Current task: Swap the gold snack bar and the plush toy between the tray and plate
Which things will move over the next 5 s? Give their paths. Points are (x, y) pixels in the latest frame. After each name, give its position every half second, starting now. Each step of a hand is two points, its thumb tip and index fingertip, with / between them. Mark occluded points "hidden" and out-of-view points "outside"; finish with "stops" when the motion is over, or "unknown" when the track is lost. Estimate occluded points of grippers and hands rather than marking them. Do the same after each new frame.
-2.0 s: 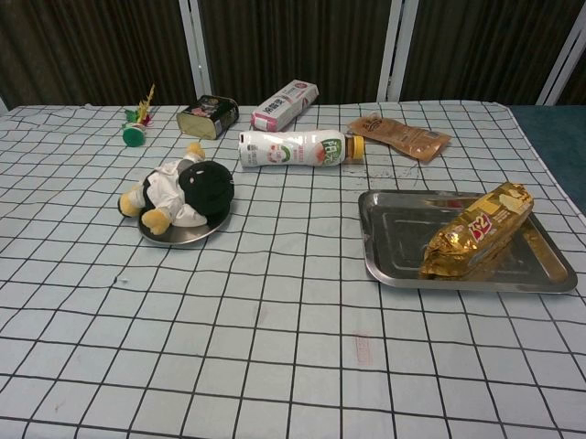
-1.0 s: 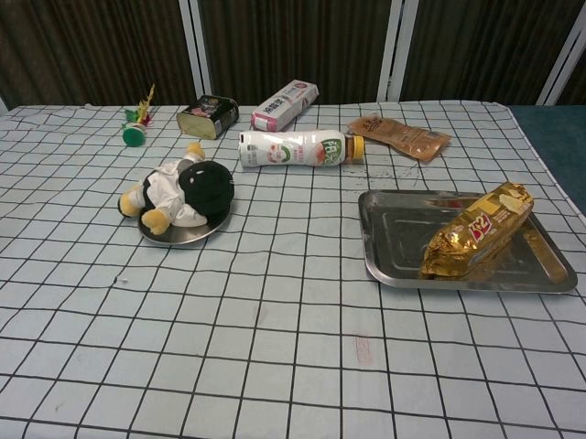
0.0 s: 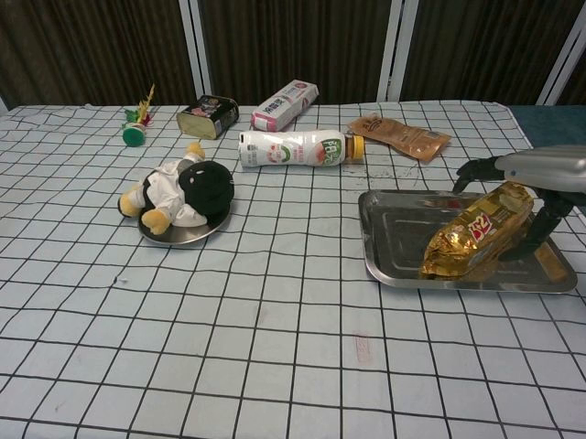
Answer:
gold snack pack: (478, 230) (479, 230) (457, 204) (357, 175) (323, 171) (306, 195) stops
left robot hand: outside outside outside outside outside outside outside outside (80, 202)/(116, 134) (118, 205)/(148, 142) (155, 209)/(178, 151)
right robot hand: (500, 258)/(455, 192) (483, 251)/(469, 207) (445, 222)/(445, 183) (348, 193)/(348, 153) (319, 185)/(317, 146) (326, 192)/(300, 126) (344, 183)/(309, 91) outside outside outside outside

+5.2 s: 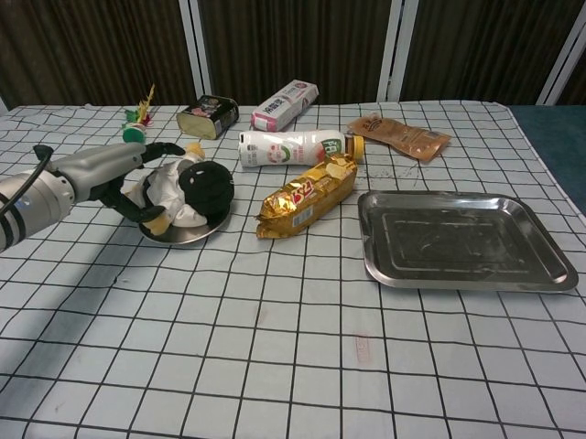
black and white plush toy: (179, 191) (191, 184) (190, 182) (184, 176) (186, 194) (201, 231) (216, 250) (222, 277) stops
round metal plate: (184, 215) (197, 206) stops
left robot hand: (164, 209)/(185, 153) (184, 209)/(201, 153) (182, 202)/(195, 154) (175, 188)/(184, 144) (170, 209)/(184, 152) (183, 247)/(201, 185) (193, 253)/(212, 183) (192, 237)/(214, 155) (217, 176)/(234, 107) (273, 200)/(290, 136) (314, 224)/(329, 162)

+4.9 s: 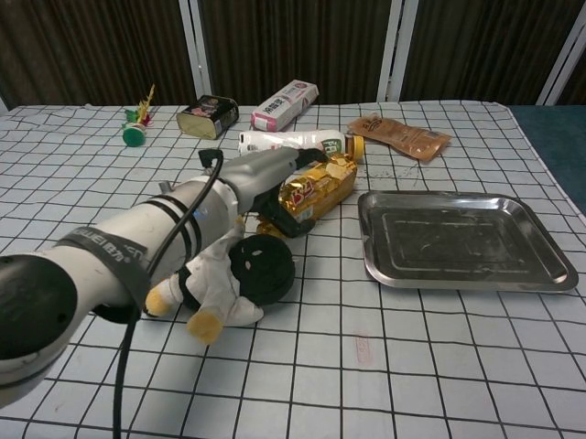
gold snack pack: (308, 197) (306, 195) (311, 196) (305, 187) (258, 173) (192, 178) (180, 189) (173, 191) stops
left robot hand: (313, 222)/(329, 160) (319, 232)/(329, 171) (307, 221)/(318, 160) (296, 213)/(306, 162) (250, 195)/(259, 150) (183, 202)/(192, 159) (161, 213)/(174, 163) (138, 213)/(156, 153) outside outside outside
right robot hand: outside outside outside outside outside outside outside outside outside (486, 257)/(421, 142) (362, 302)/(289, 194)

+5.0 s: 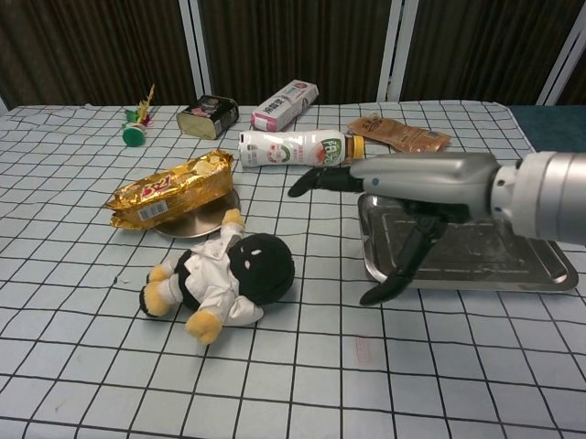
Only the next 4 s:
black and white plush toy: (220, 278) (218, 276) (222, 269) (237, 255) (304, 223) (466, 188) (512, 229) (516, 243) (516, 243)
right robot hand: (362, 302)/(289, 194) (295, 356)/(230, 249) (270, 313)/(237, 237) (268, 283)/(257, 226) (334, 252)/(323, 194) (489, 219)/(481, 160) (546, 249)/(524, 187) (584, 238)/(525, 145) outside

